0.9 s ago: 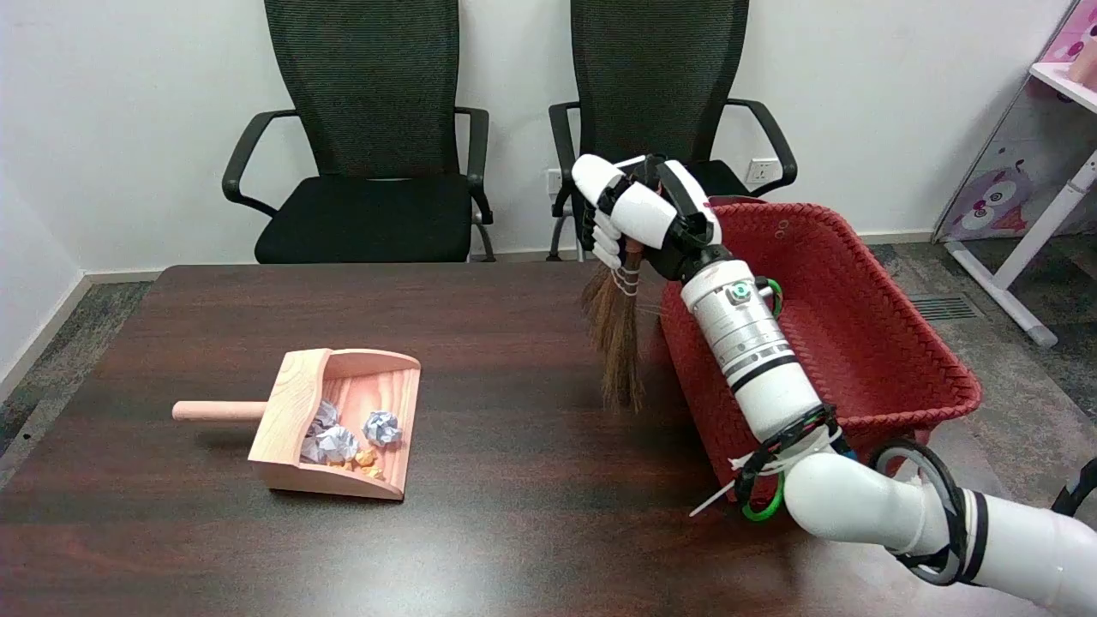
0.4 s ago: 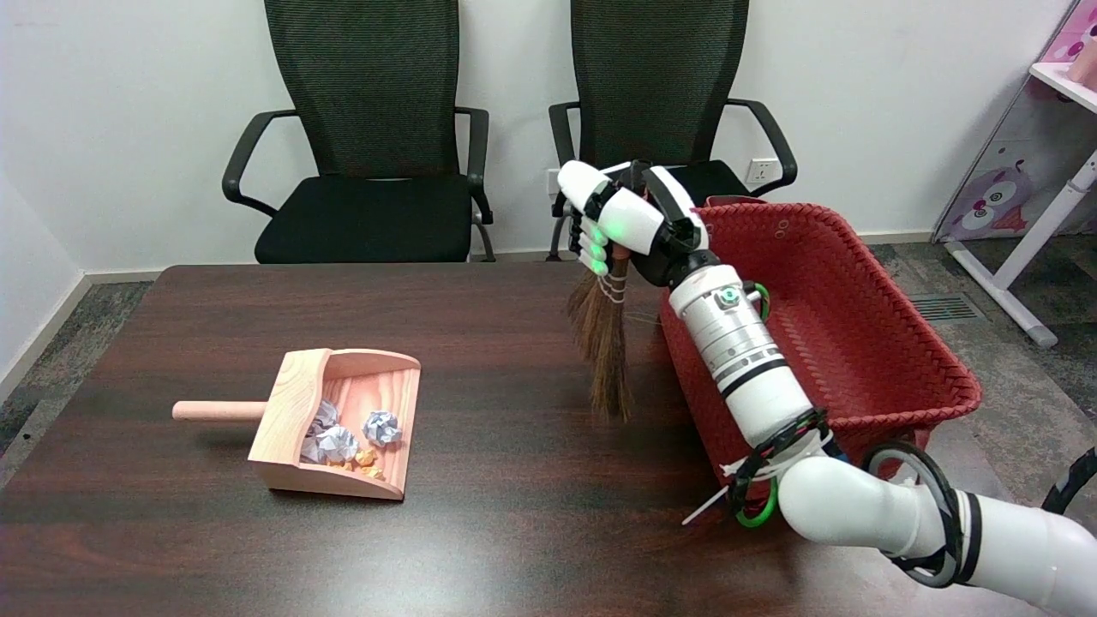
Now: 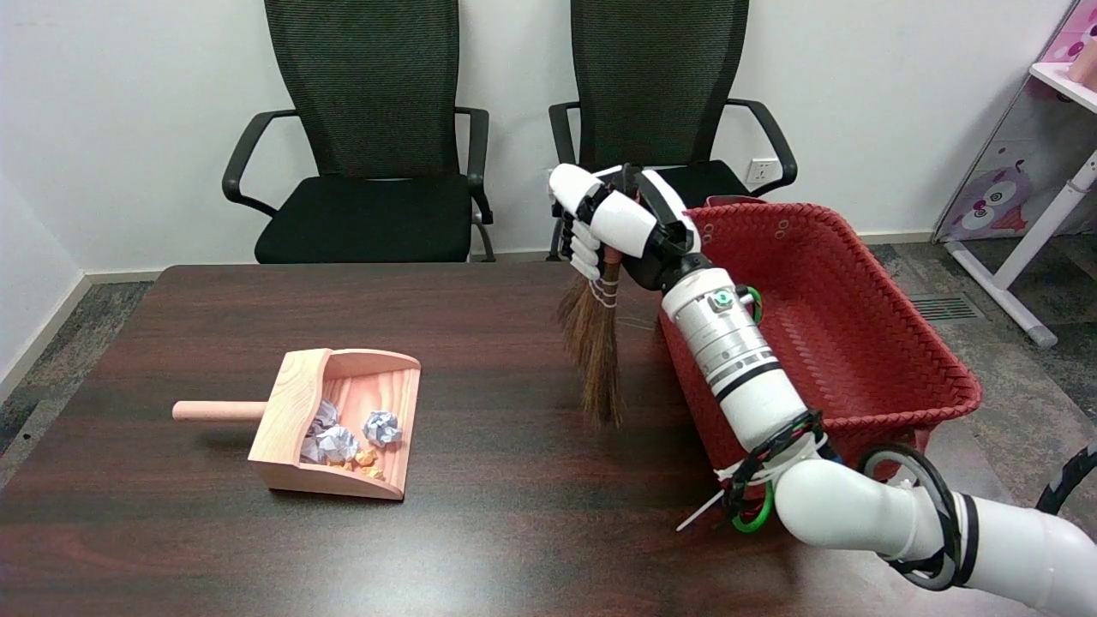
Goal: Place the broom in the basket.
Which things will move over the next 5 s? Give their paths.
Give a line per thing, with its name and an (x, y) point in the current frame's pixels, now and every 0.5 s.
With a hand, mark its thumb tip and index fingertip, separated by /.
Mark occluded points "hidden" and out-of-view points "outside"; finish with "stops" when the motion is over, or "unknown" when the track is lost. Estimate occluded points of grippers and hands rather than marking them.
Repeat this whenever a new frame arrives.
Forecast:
brown straw broom: (600, 317) (609, 274) (648, 190) (704, 173) (759, 156) (761, 211) (763, 266) (753, 291) (744, 315) (734, 331) (729, 338)
white five-fingered robot hand: (567, 212)/(591, 242) (591, 153)/(615, 189) (644, 50)/(669, 87) (710, 25)/(732, 56) (776, 0)/(795, 24) (755, 79)/(777, 105) (734, 158)/(759, 185) (718, 194)/(744, 220) (702, 231)/(728, 255) (689, 250)/(715, 274) (682, 257)/(706, 281)

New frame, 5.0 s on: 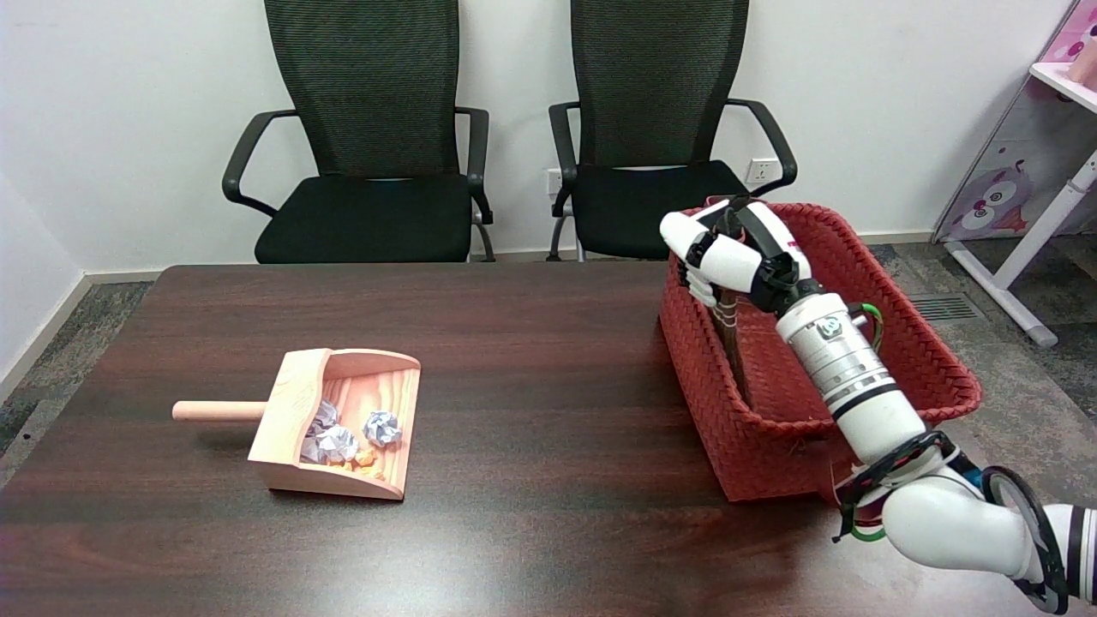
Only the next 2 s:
white five-fingered robot hand: (682, 257)/(706, 281) (670, 297)/(643, 252) (656, 270)/(641, 221) (660, 228)/(656, 175) (677, 190)/(682, 135)

